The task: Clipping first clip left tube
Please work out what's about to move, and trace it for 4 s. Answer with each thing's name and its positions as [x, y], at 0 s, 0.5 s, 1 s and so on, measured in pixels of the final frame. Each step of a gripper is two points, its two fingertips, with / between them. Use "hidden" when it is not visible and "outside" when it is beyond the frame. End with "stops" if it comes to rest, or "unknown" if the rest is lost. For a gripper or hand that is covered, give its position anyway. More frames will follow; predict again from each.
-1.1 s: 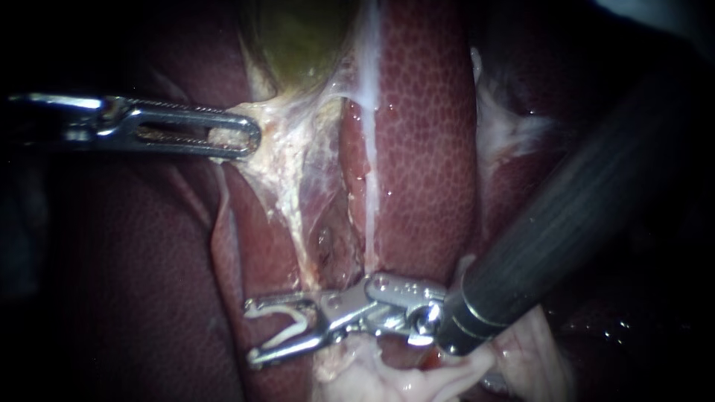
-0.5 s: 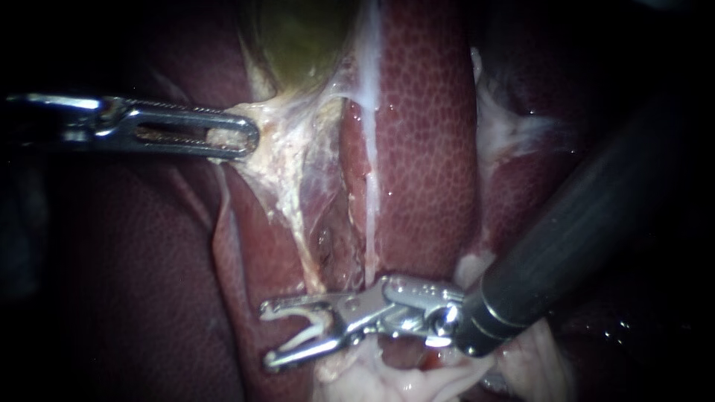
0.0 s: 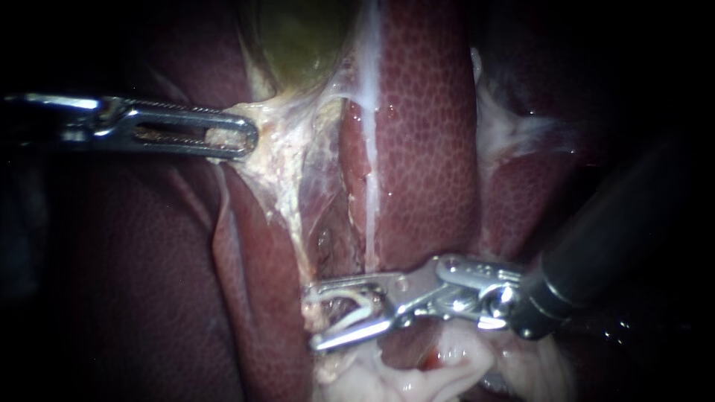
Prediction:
white surgical clip: [343, 314] [362, 291] [338, 291] [316, 308] [305, 321] [296, 326] [290, 320] [287, 315] [286, 313]
pale tissue tube: [307, 274] [306, 274] [301, 274] [287, 274] stops
right gripper: [304, 293]/[312, 346] [325, 267]/[332, 320] [302, 267]/[308, 324] [281, 280]/[284, 338] [268, 296]/[275, 352] [258, 303]/[267, 358] [251, 296]/[261, 350] [247, 300]/[254, 336] [247, 308]/[249, 324]

